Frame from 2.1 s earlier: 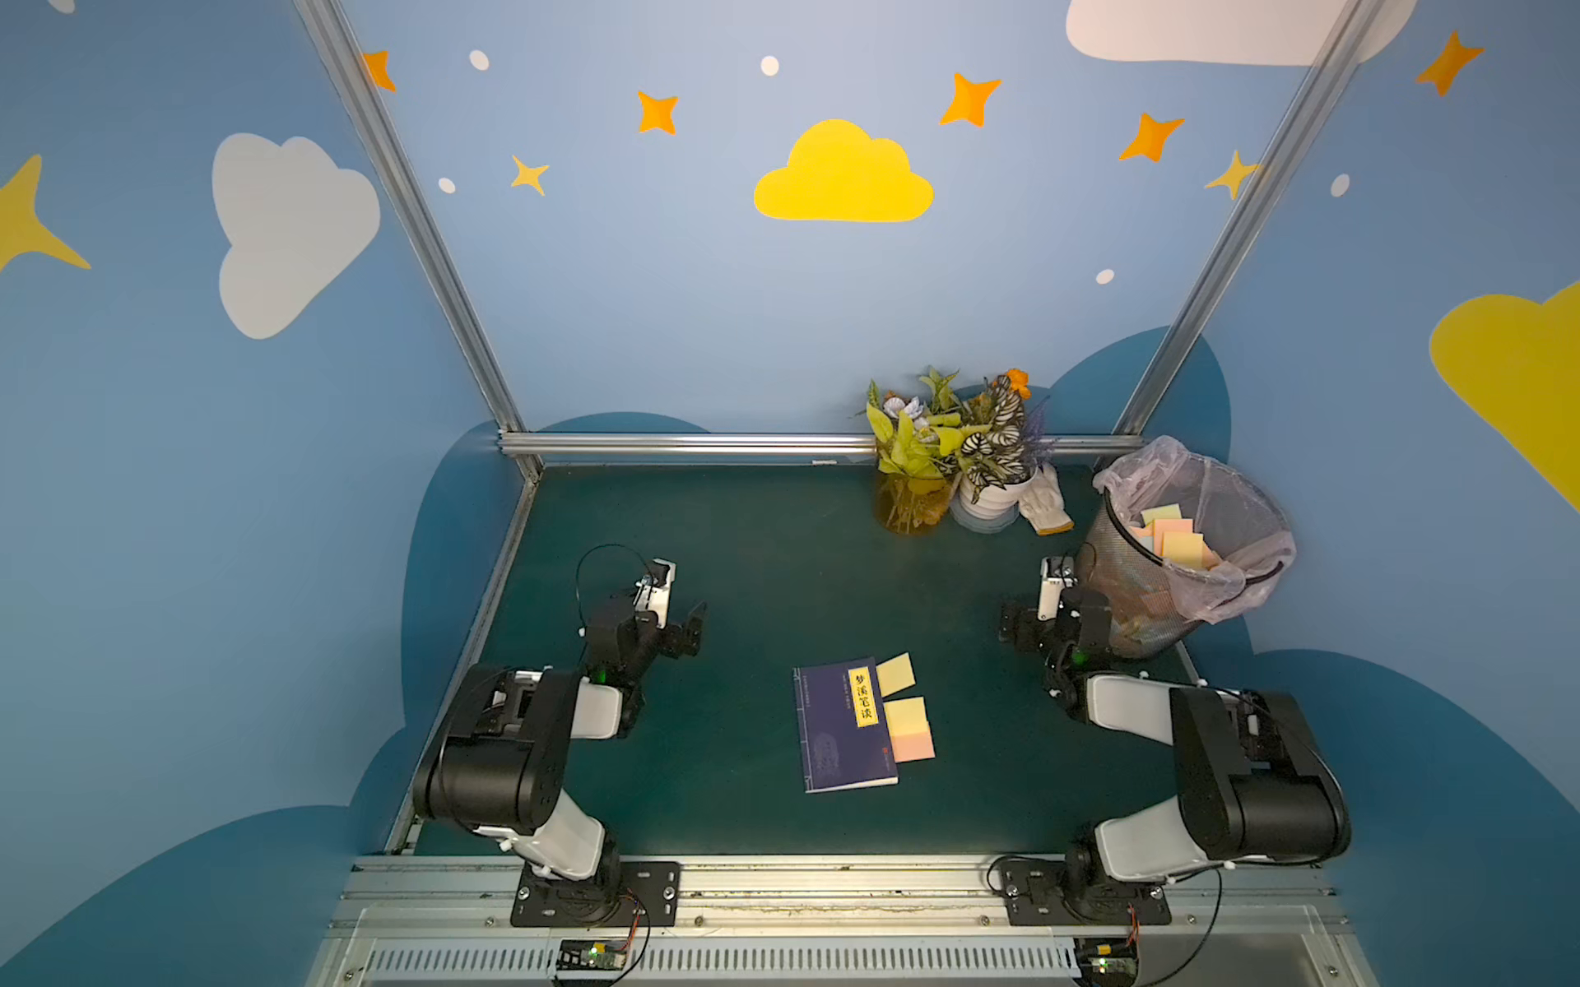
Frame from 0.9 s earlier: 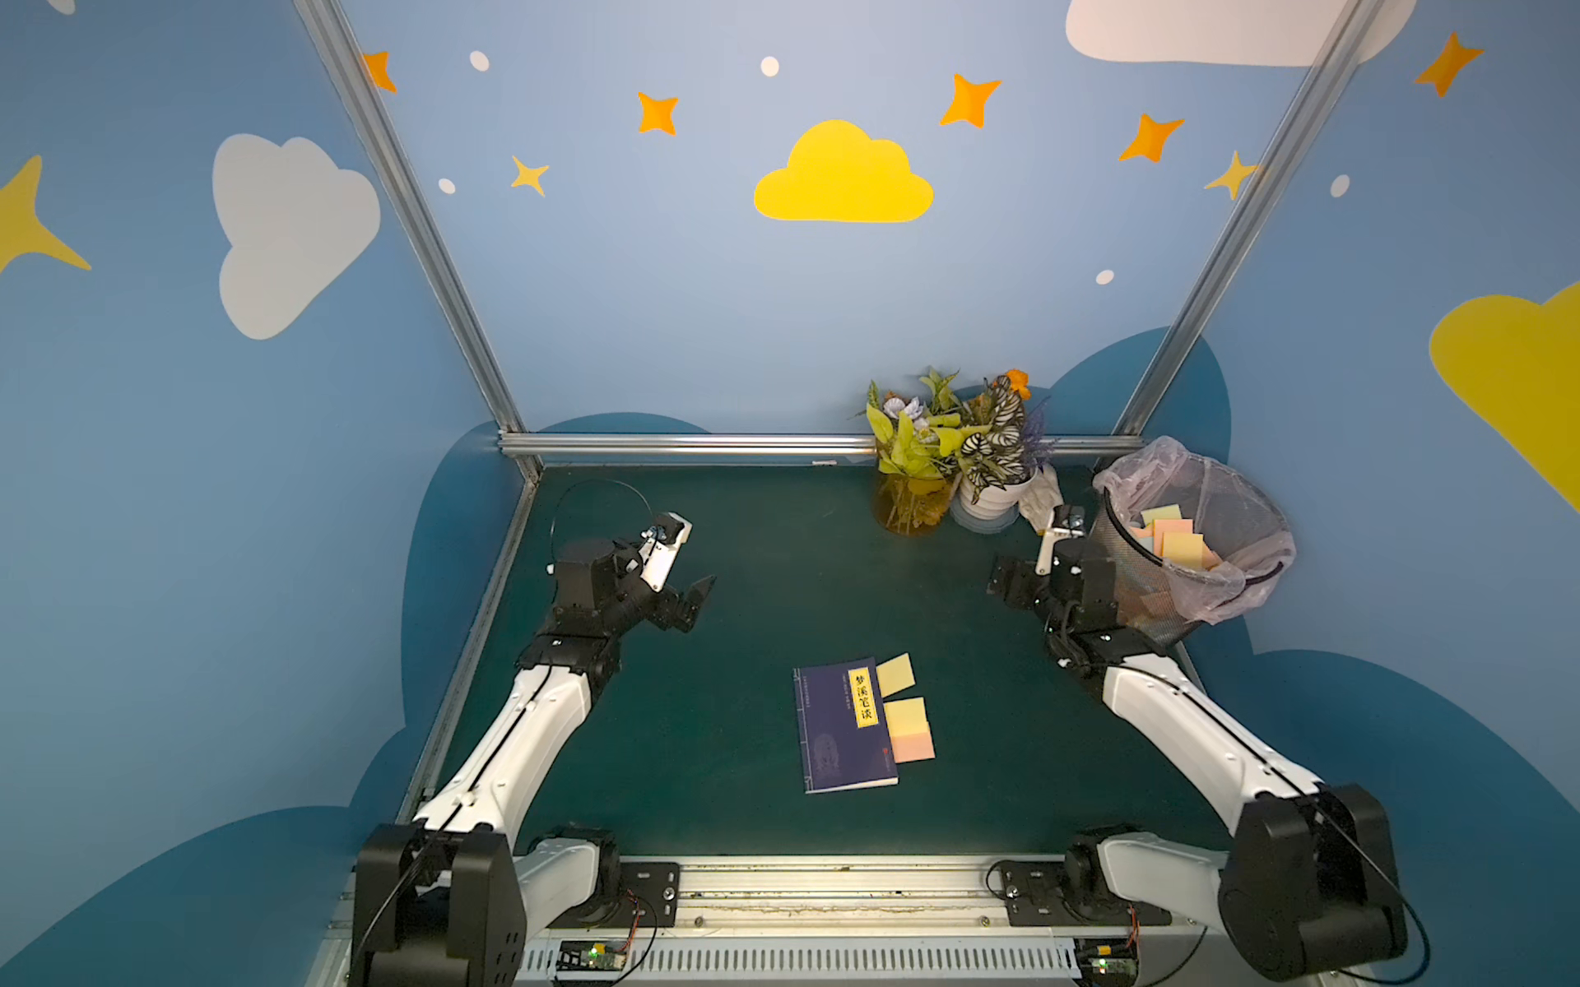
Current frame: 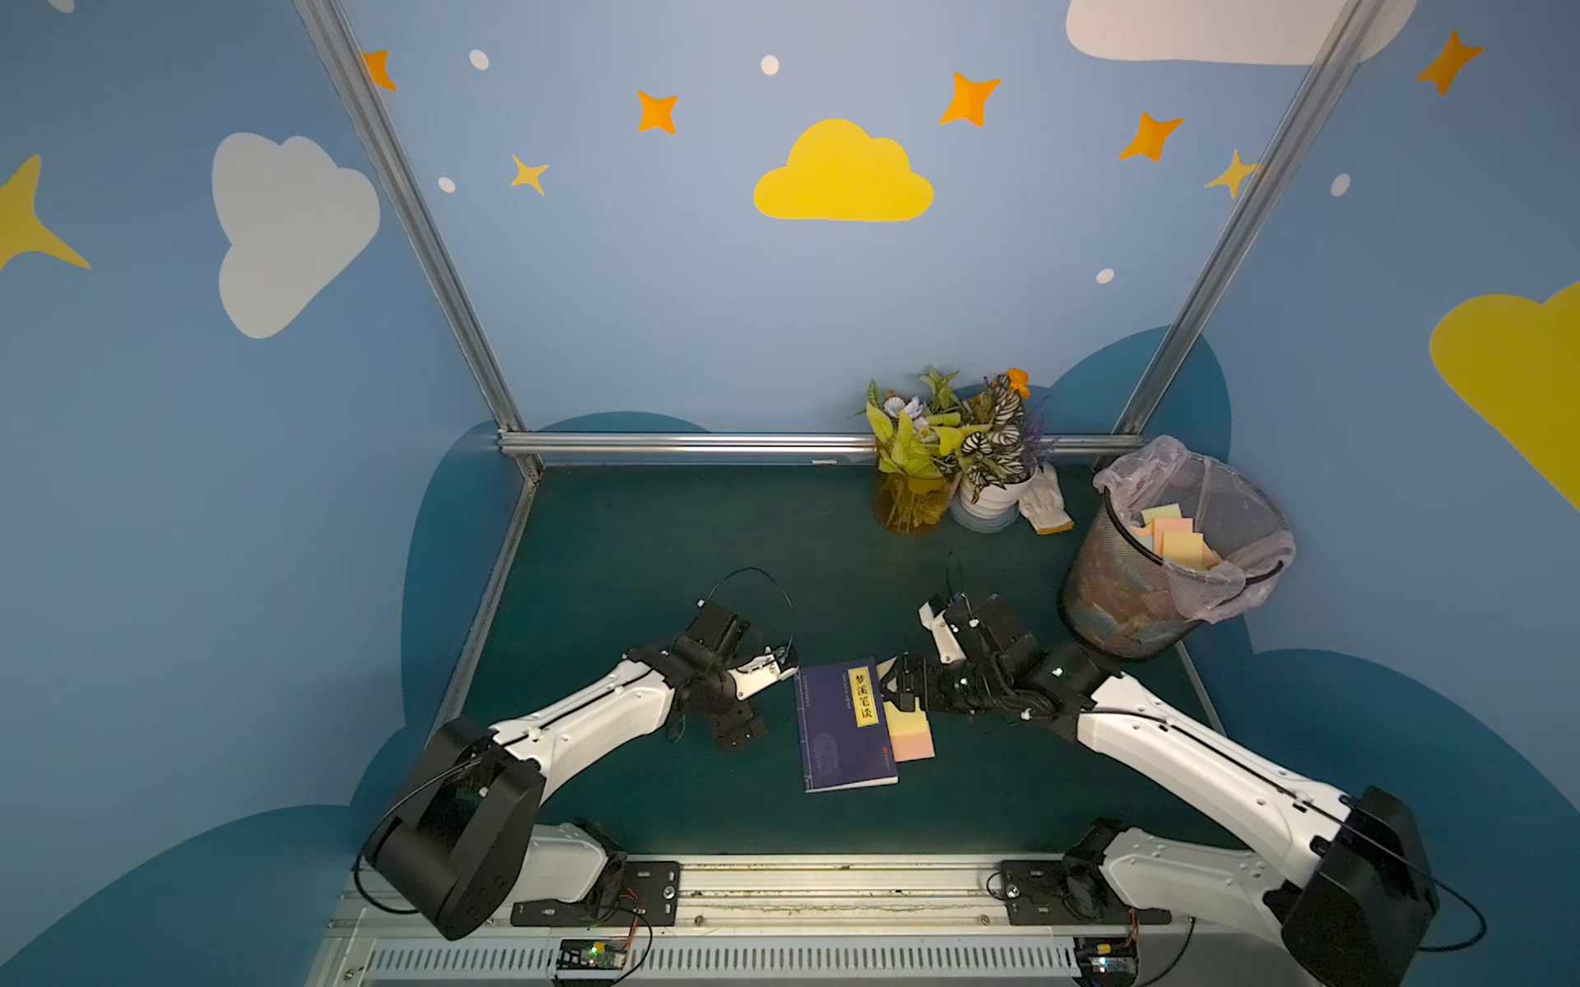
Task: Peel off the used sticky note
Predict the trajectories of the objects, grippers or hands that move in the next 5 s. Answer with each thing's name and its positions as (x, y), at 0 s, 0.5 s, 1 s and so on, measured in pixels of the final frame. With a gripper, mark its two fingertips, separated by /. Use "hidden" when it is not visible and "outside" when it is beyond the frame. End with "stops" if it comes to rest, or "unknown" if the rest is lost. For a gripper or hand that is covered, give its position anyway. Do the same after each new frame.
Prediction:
yellow sticky note: (896, 674) (910, 679) (923, 685) (926, 686) (924, 687) (915, 683) stops
robot's left gripper: (738, 673)/(761, 729) (769, 658)/(792, 710) (788, 622)/(815, 669) (765, 646)/(793, 694) (769, 659)/(798, 707) stops
robot's right gripper: (883, 684)/(929, 688) (865, 687)/(903, 695) (876, 682)/(910, 691) (884, 677)/(920, 692) (874, 673)/(908, 688) (861, 665)/(892, 680) (856, 667)/(884, 683) (866, 663)/(899, 678) (858, 670)/(892, 683) (841, 660)/(870, 674) (842, 665)/(867, 680)

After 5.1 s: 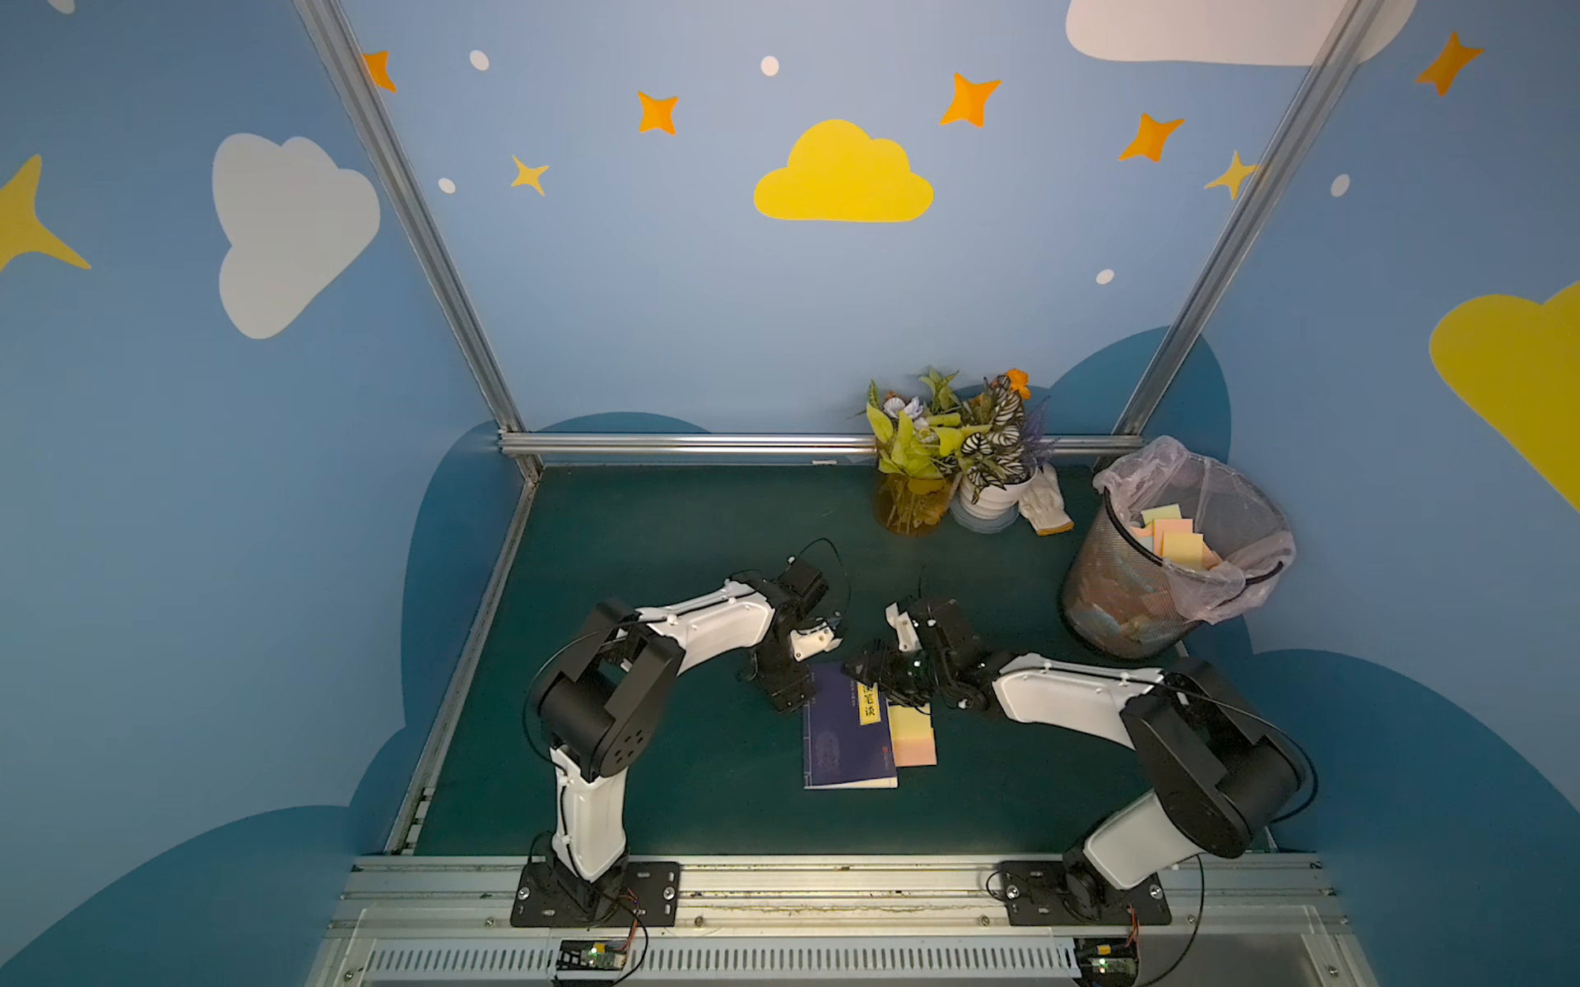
dark blue book: (849, 725) (863, 719) (876, 712) (889, 706) (892, 693) (892, 687) (889, 683) (889, 683) (889, 683) (886, 683) (872, 682)
yellow sticky note: (904, 681) (923, 683) (942, 684) (960, 686) (962, 674) (962, 667) (960, 664) (960, 664) (960, 665) (957, 670) (943, 686)
yellow sticky note: (911, 723) (926, 723) (941, 723) (955, 723) (955, 709) (954, 701) (951, 698) (951, 698) (951, 698) (945, 701) (921, 712)
pink sticky note: (913, 748) (927, 748) (940, 749) (953, 750) (951, 734) (948, 726) (943, 723) (943, 723) (943, 723) (936, 725) (906, 734)
robot's left gripper: (770, 660)/(798, 707) (770, 660)/(798, 707) (770, 659)/(798, 706) (783, 621)/(811, 674) (825, 685)/(832, 754) (866, 673)/(878, 740) (876, 681)/(890, 747) (879, 680)/(895, 744) (886, 671)/(903, 733) (887, 677)/(892, 691) (858, 663)/(858, 663)
robot's right gripper: (843, 668)/(864, 680) (836, 669)/(845, 674) (858, 669)/(858, 669) (896, 652)/(896, 652) (903, 634)/(903, 634) (903, 634)/(903, 634) (898, 628)/(903, 634) (894, 621)/(904, 636) (896, 615)/(906, 631) (906, 616)/(917, 631) (942, 618)/(957, 633)

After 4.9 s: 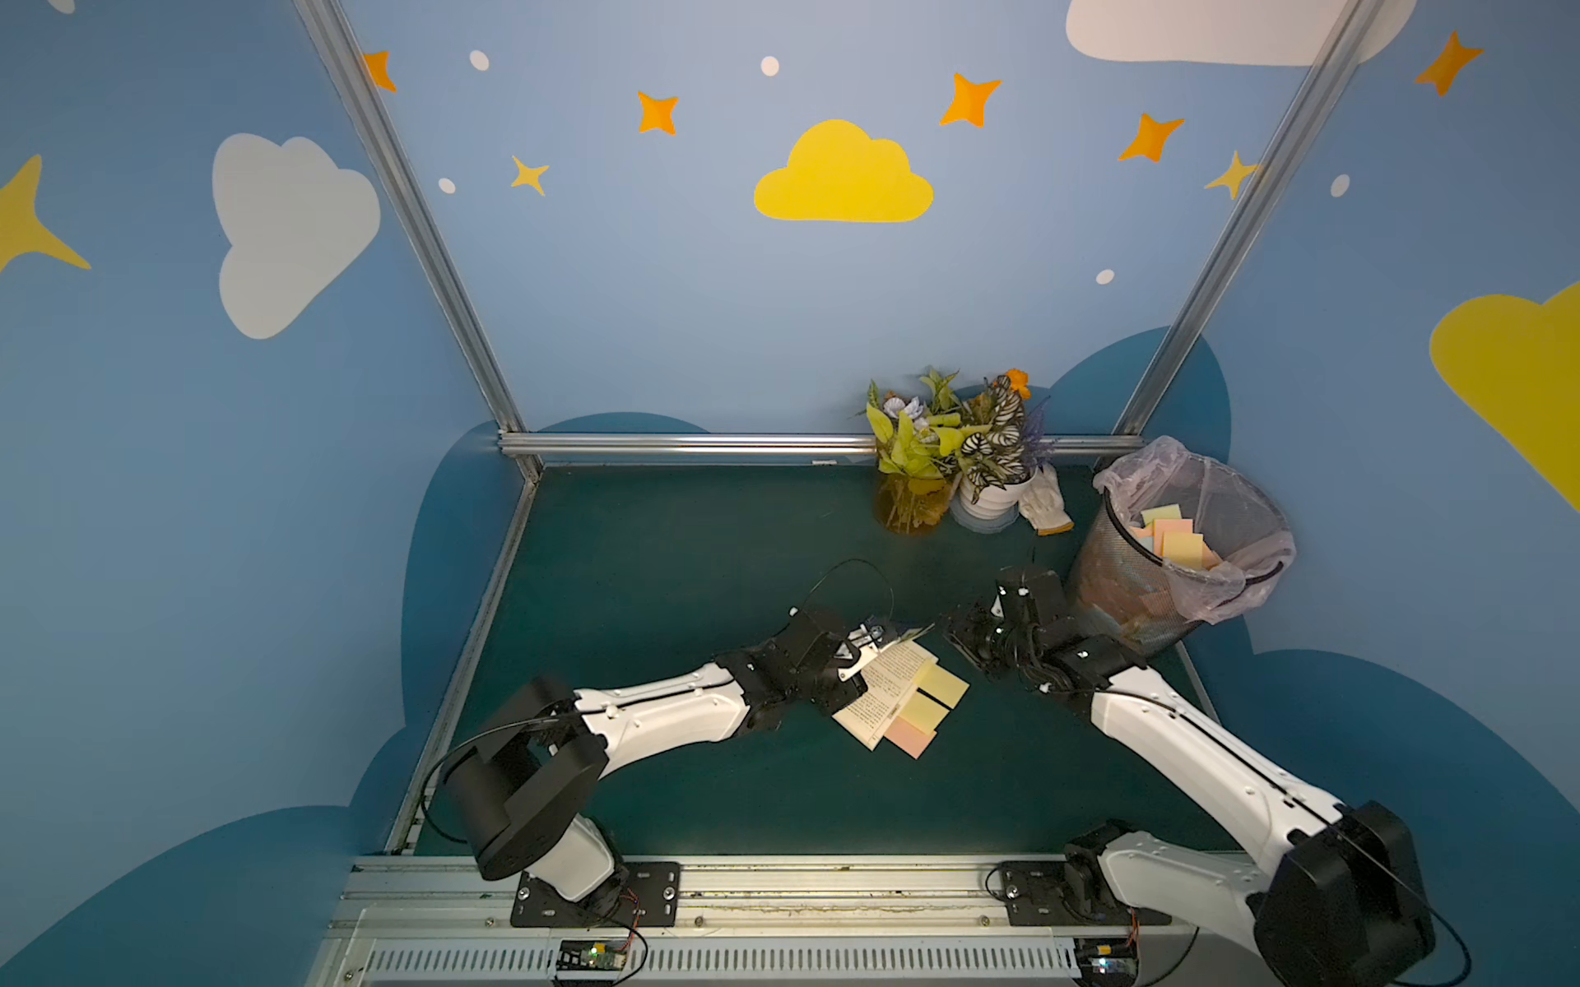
dark blue book: (876, 683) (856, 677) (841, 667) stops
yellow sticky note: (943, 686) hidden hidden hidden (918, 693) (918, 697) (934, 693) (954, 687) (1007, 633) (1137, 523) (1179, 541)
yellow sticky note: (923, 713) (911, 709) hidden hidden (896, 717) (896, 722) (894, 726) (891, 730) stops
pink sticky note: (908, 735) (896, 727) (890, 721) (884, 726) (883, 740) (882, 744) (878, 748) stops
robot's left gripper: (862, 662)/(862, 662) (842, 661)/(842, 661) (826, 647)/(826, 647) (784, 627)/(784, 627) (772, 643)/(772, 643) (773, 643)/(773, 643) (774, 642)/(774, 642) stops
robot's right gripper: (937, 615)/(953, 631) (902, 680)/(912, 685) (844, 680)/(844, 680) (839, 680)/(839, 680) (884, 626)/(912, 639) (936, 705)/(970, 730) (922, 691)/(943, 715) (942, 698)/(942, 698) (1006, 637)/(1006, 637) (1167, 519)/(1167, 519) (1186, 484)/(1238, 518)

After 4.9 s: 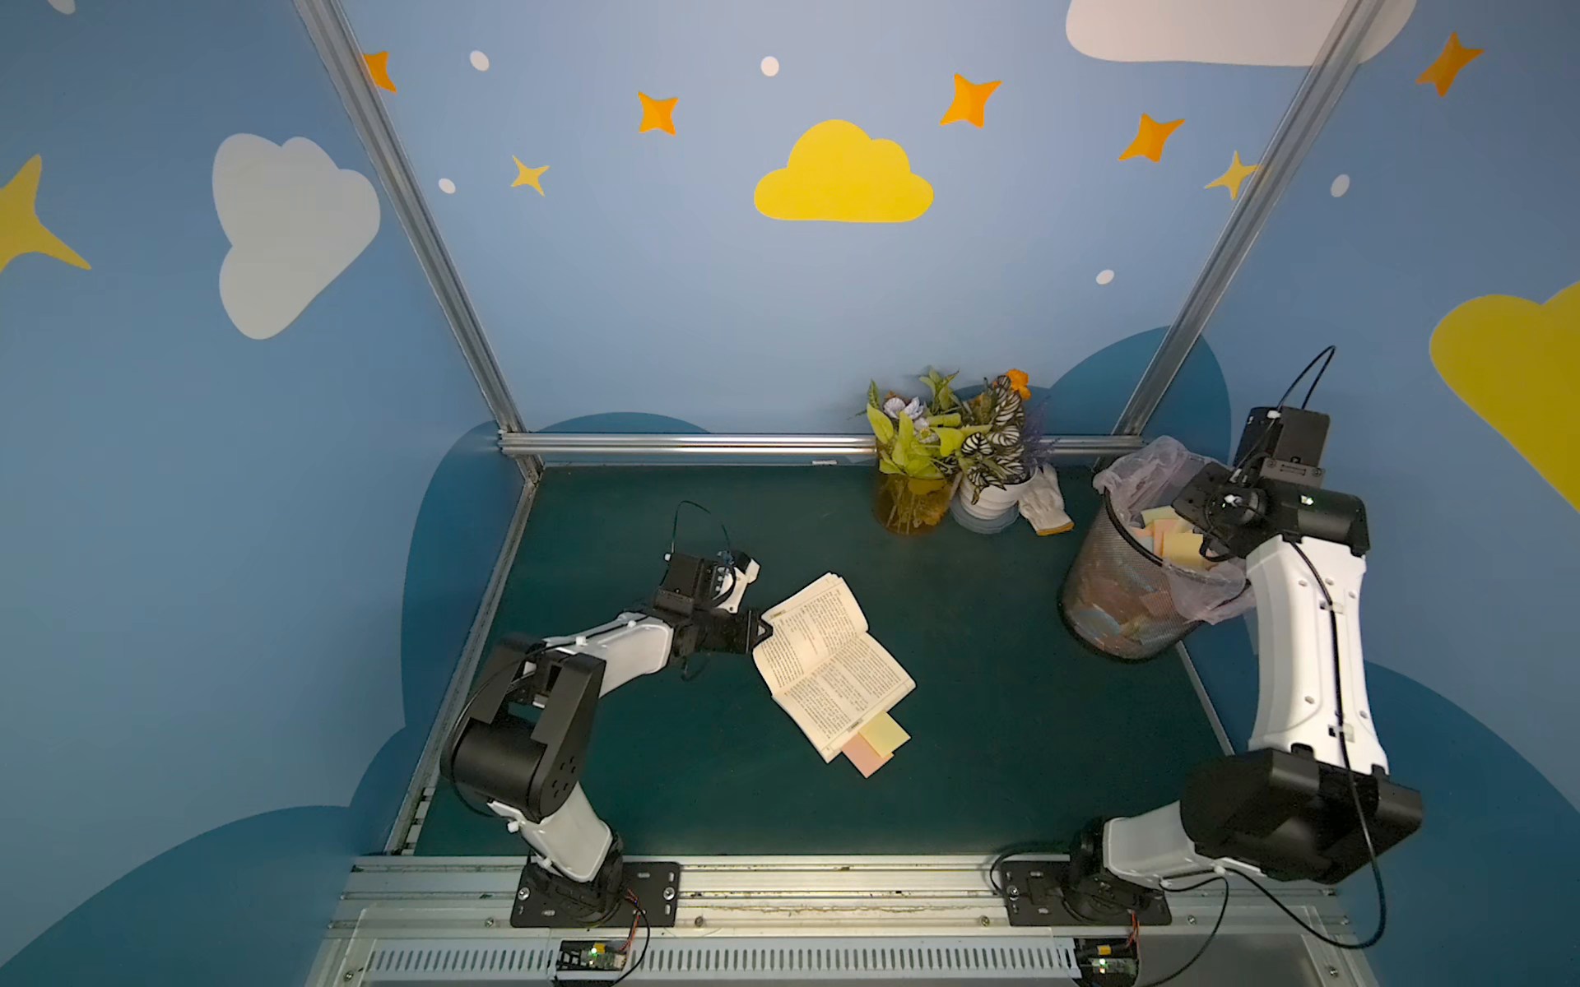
yellow sticky note: (884, 735) (882, 735) (872, 733) (864, 718) (859, 718) (858, 718) (857, 718) (864, 713) (869, 713) (876, 711) (881, 708)
robot's left gripper: (771, 630)/(771, 630) (771, 630)/(771, 630) (769, 623)/(769, 623) (754, 616)/(754, 616) (753, 616)/(753, 616) (753, 616)/(753, 616) (756, 617)/(756, 617) (762, 619)/(762, 619) (772, 624)/(772, 624) (797, 638)/(797, 638) (810, 648)/(827, 668)
robot's right gripper: (1201, 502)/(1224, 516) (1169, 460)/(1232, 503) (981, 550)/(1025, 576) (848, 656)/(883, 683) (828, 659)/(858, 692) (822, 673)/(852, 708) (813, 664)/(843, 698) (822, 636)/(852, 672) (824, 630)/(854, 666) (828, 603)/(859, 639) (828, 611)/(858, 647)

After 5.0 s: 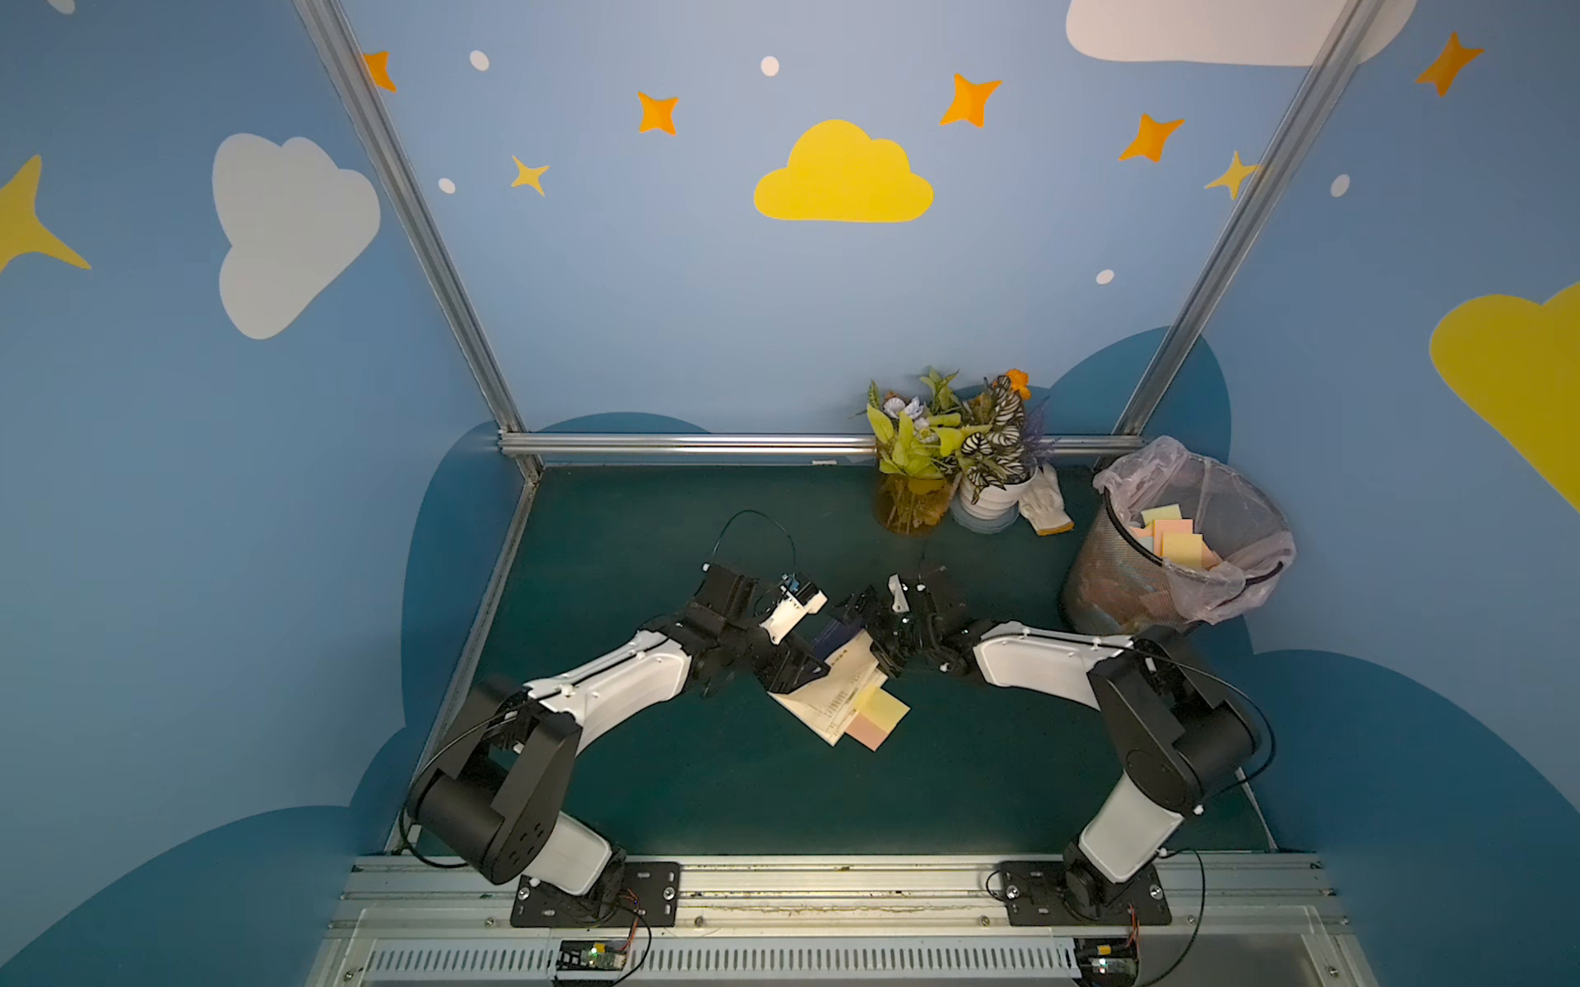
yellow sticky note: (881, 708) (885, 705) (886, 703) (889, 703) (889, 706) (873, 695) (859, 681) (859, 681) (863, 679) (876, 673) (885, 669)
robot's left gripper: (810, 648)/(827, 668) (818, 627)/(839, 664) (830, 667)/(846, 720) (828, 669)/(841, 710) (820, 668)/(820, 668) (805, 661)/(805, 661) (790, 653)/(790, 653) stops
robot's right gripper: (828, 611)/(858, 647) (850, 632)/(850, 632) (847, 625)/(847, 625) (846, 626)/(846, 626) (840, 614)/(855, 631) (861, 617)/(890, 640) (882, 689)/(912, 709) (863, 676)/(878, 687) (875, 671)/(875, 671) (891, 659)/(891, 659) (902, 653)/(902, 653)

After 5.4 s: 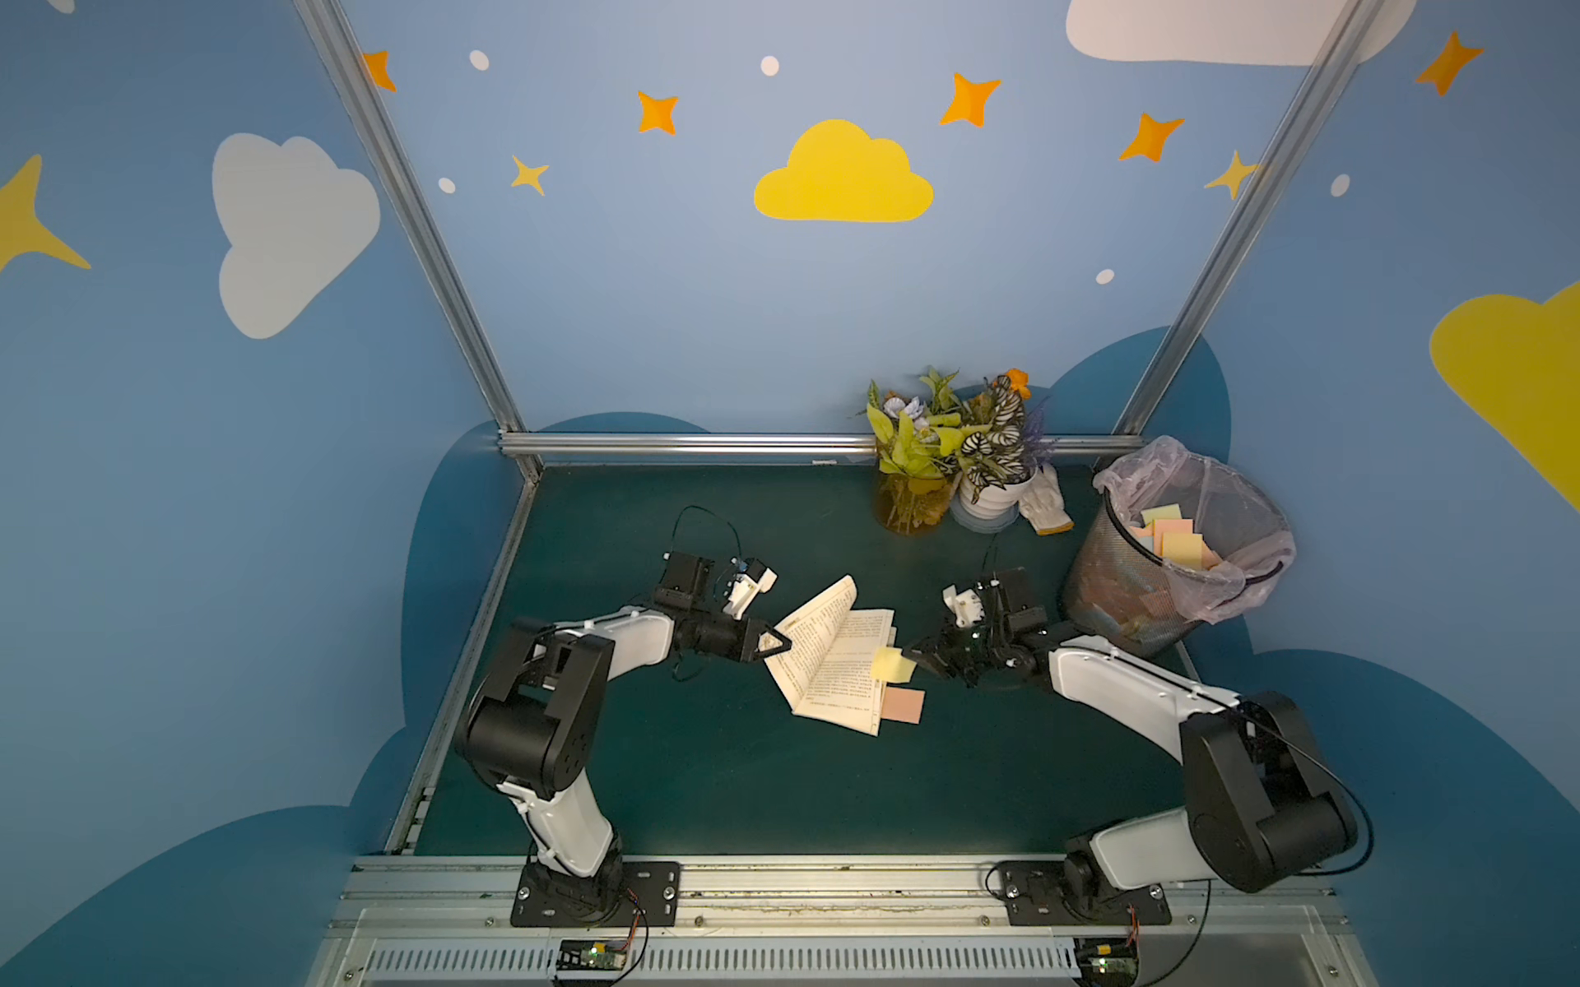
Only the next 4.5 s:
yellow sticky note: (891, 666) (899, 670) (893, 673) (891, 671) (889, 691) hidden hidden hidden (1083, 521) (1152, 535)
pink sticky note: (901, 706) (905, 706) (900, 716) (898, 721) (896, 737) stops
robot's right gripper: (907, 651)/(907, 651) (912, 658)/(912, 658) (908, 666)/(908, 666) (906, 655)/(906, 655) (895, 682)/(895, 682) (858, 715)/(858, 715) (850, 735)/(850, 735) (866, 674)/(866, 674) (1138, 503)/(1138, 503) (1177, 476)/(1237, 498)

